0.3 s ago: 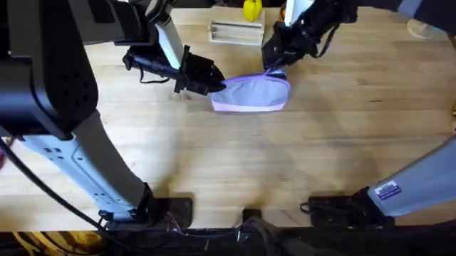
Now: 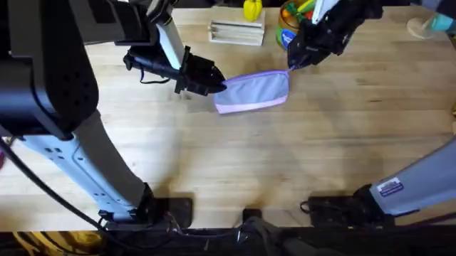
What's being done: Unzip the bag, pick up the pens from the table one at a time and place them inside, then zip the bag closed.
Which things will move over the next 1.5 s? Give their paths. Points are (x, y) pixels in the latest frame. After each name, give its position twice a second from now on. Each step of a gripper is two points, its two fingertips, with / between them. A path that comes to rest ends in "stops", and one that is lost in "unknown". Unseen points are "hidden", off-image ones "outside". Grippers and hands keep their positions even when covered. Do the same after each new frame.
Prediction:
robot's left gripper: (226, 83)/(226, 83) (228, 84)/(228, 84) (225, 84)/(225, 85) (225, 73)/(224, 97)
robot's right gripper: (295, 64)/(295, 64) (298, 84)/(298, 84) (305, 56)/(333, 68) (324, 28)/(361, 37)

